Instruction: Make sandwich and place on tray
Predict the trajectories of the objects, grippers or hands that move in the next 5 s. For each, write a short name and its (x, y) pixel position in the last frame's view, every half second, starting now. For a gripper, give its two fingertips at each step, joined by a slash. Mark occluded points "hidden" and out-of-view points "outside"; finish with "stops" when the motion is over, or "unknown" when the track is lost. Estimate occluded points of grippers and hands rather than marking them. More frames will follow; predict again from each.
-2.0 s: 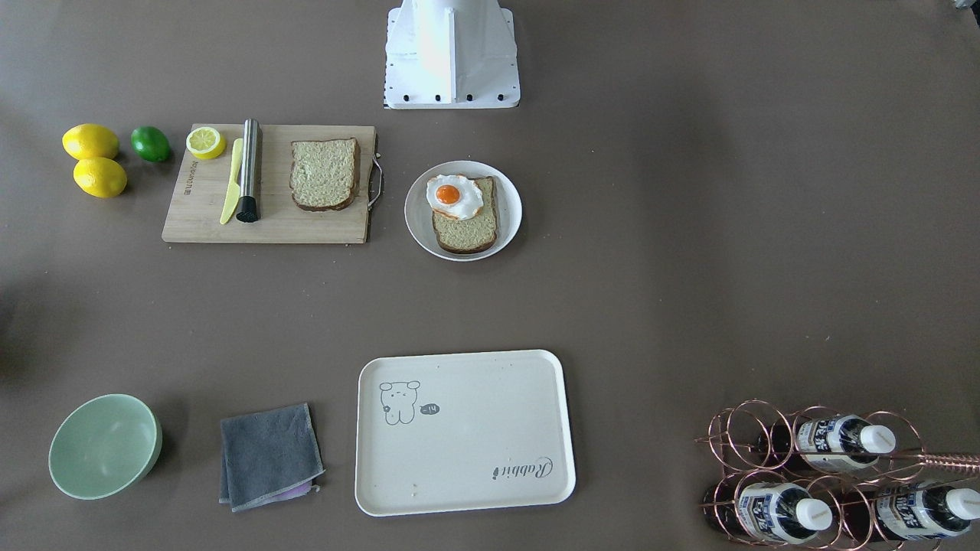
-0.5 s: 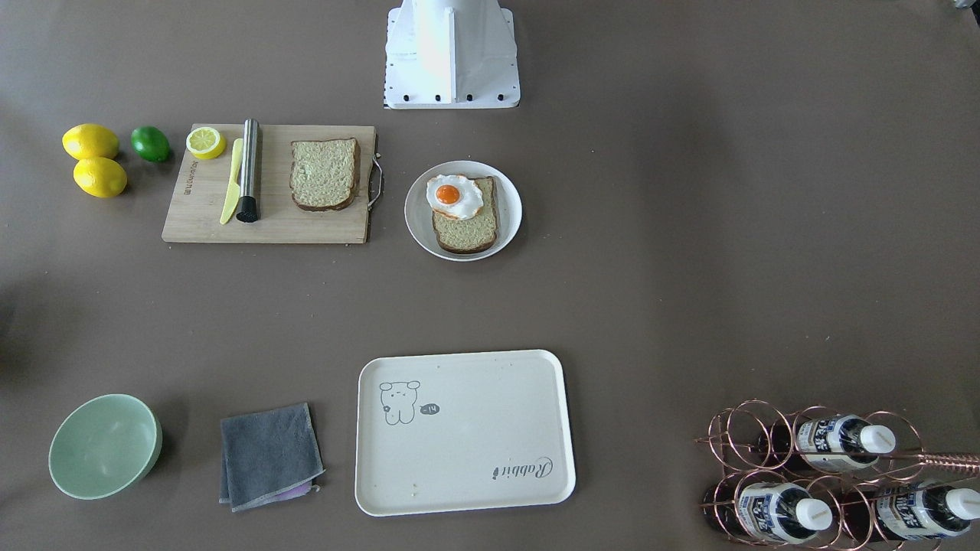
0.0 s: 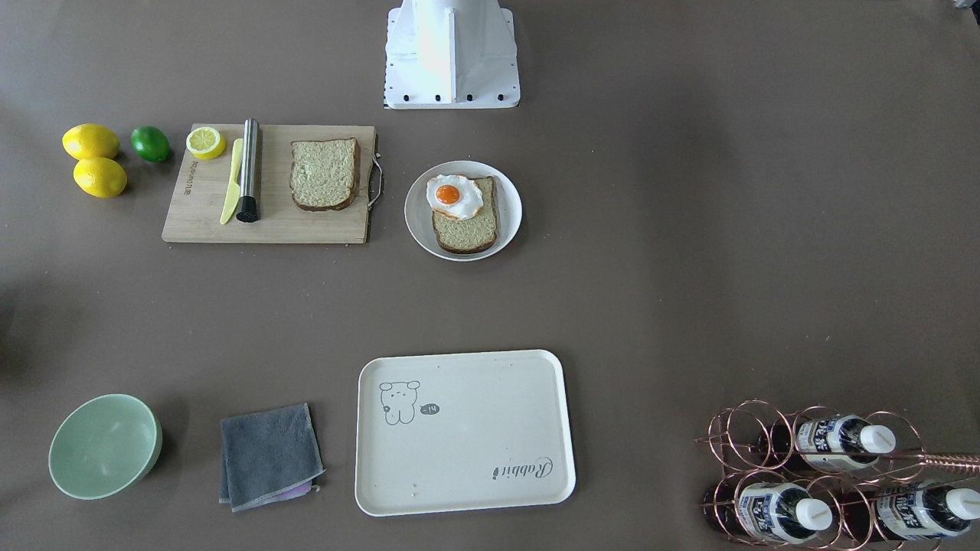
robot's left gripper: outside outside outside outside outside outside outside outside outside/(952, 168) (918, 199)/(873, 184) (867, 222)/(819, 208)
robot's right gripper: outside outside outside outside outside outside outside outside outside (4, 231)/outside (117, 235)/(61, 255)

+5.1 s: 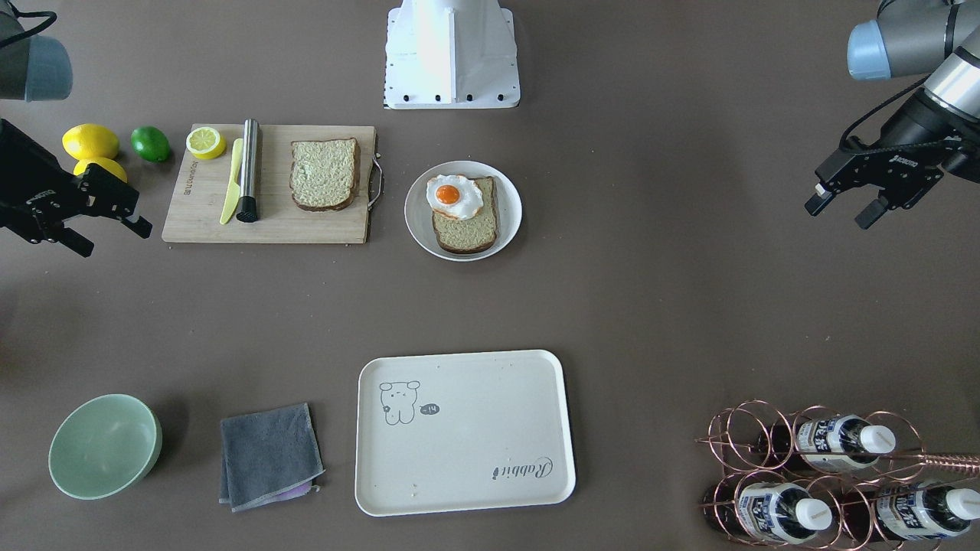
plain bread slice: (325, 173) (325, 173) (325, 173) (325, 173) (325, 173) (325, 173) (325, 177) (326, 180) (333, 181) (386, 172) (437, 164)
robot's left gripper: (859, 225)/(811, 212) (839, 227)/(791, 214) (828, 229)/(781, 216) (826, 231)/(779, 219) (826, 231)/(779, 220) (826, 233)/(779, 221) (824, 239)/(778, 228) (821, 248)/(774, 238) (821, 250)/(775, 240) stops
robot's right gripper: (148, 234)/(94, 251) (256, 207)/(205, 219) (310, 181)/(262, 192) (322, 157)/(276, 168) (319, 156)/(280, 164) (320, 163)/(281, 171) (317, 170)/(292, 175) (308, 176)/(303, 177) (300, 173)/(297, 175) (332, 168)/(330, 169) (411, 160)/(409, 161)

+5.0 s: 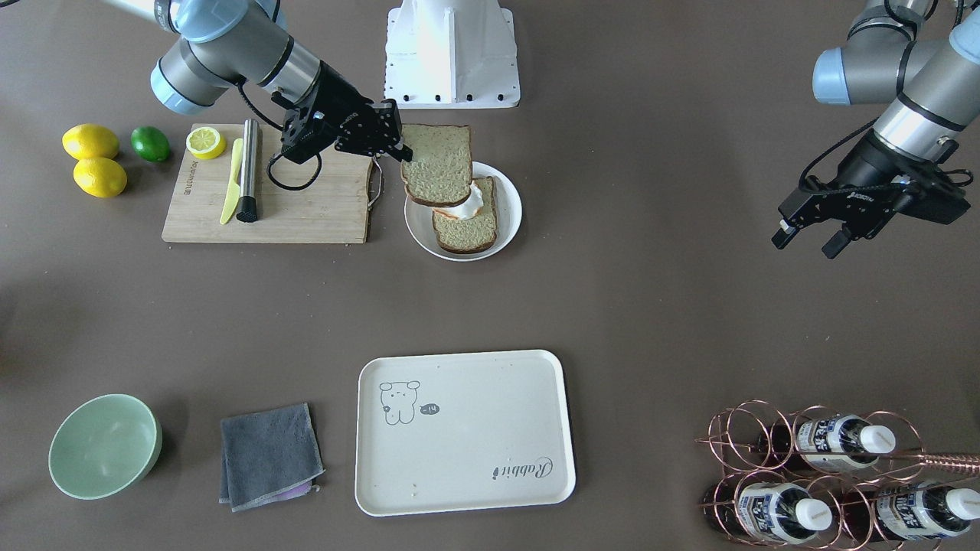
plain bread slice: (436, 164) (449, 183) (461, 201) stops
robot's left gripper: (825, 255)/(778, 246) (823, 260)/(776, 251) (822, 261)/(775, 253) (822, 261)/(775, 253) (816, 262)/(769, 254) (745, 259)/(700, 251) (641, 243)/(597, 234) (574, 214)/(535, 208) (543, 210)/(514, 205) (531, 210)/(509, 207) (524, 214)/(512, 212)
robot's right gripper: (410, 160)/(408, 161) (443, 171)/(441, 172) (438, 193)/(436, 194) (444, 198)/(435, 201) (455, 187)/(422, 201) (413, 206)/(371, 221) (322, 244)/(276, 255) (261, 256)/(214, 268) (248, 260)/(201, 272) (241, 262)/(193, 273) (239, 262)/(192, 273)

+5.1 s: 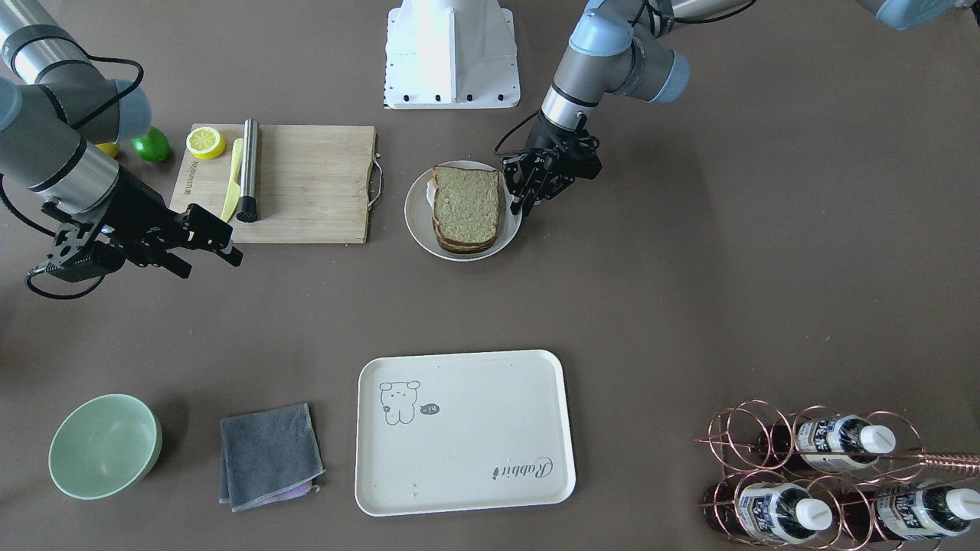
plain bread slice: (465, 205) (462, 206) (458, 207) (455, 208) (458, 264) (461, 322) (464, 370) (465, 393) (465, 416) stops
round white plate: (462, 210) (459, 211) (456, 212) (453, 213) (456, 270) (459, 328) (461, 378) (462, 401) (464, 423) stops
plain bread slice: (465, 214) (462, 215) (459, 216) (456, 217) (459, 273) (461, 330) (463, 377) (463, 399) (464, 420) stops
fried egg: (455, 196) (451, 197) (448, 198) (444, 199) (441, 258) (438, 319) (437, 370) (437, 393) (438, 416) stops
robot's left gripper: (523, 215)/(514, 213) (517, 216)/(514, 215) (511, 212)/(510, 212) (511, 214)/(510, 214) (513, 232)/(511, 232) (516, 283)/(514, 283) (518, 353)/(516, 354) (513, 384)/(512, 385) (517, 389)/(514, 391) (530, 387)/(511, 398) (550, 378)/(516, 394)
robot's right gripper: (239, 262)/(191, 273) (238, 263)/(190, 274) (236, 263)/(189, 274) (230, 265)/(182, 275) (217, 265)/(170, 275) (209, 265)/(162, 274) (207, 266)/(160, 275) (205, 267)/(158, 276) stops

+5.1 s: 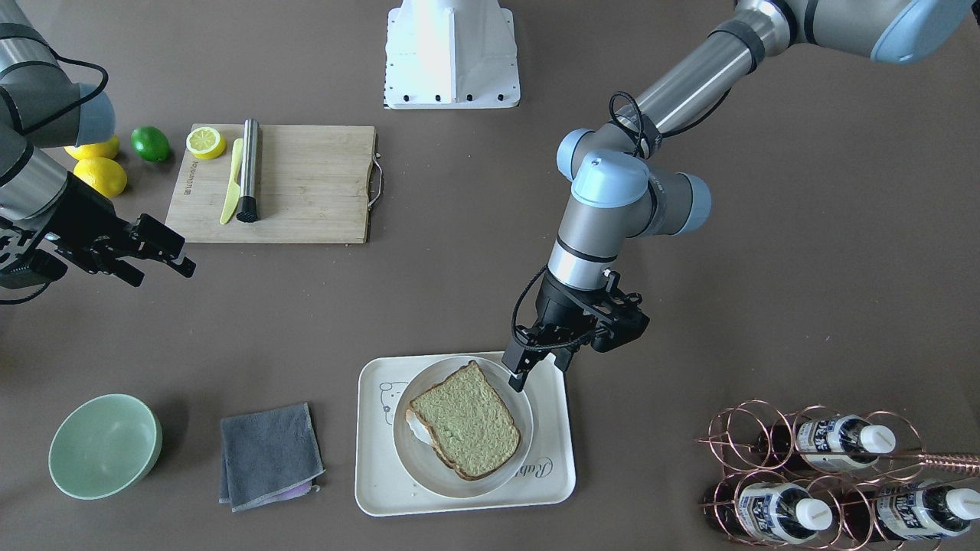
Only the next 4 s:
robot's left gripper: (560, 370)/(519, 388) (669, 328)/(617, 344) (873, 281)/(803, 295) outside outside outside stops
robot's right gripper: (191, 272)/(143, 281) (98, 295)/(42, 301) outside outside outside outside outside outside outside

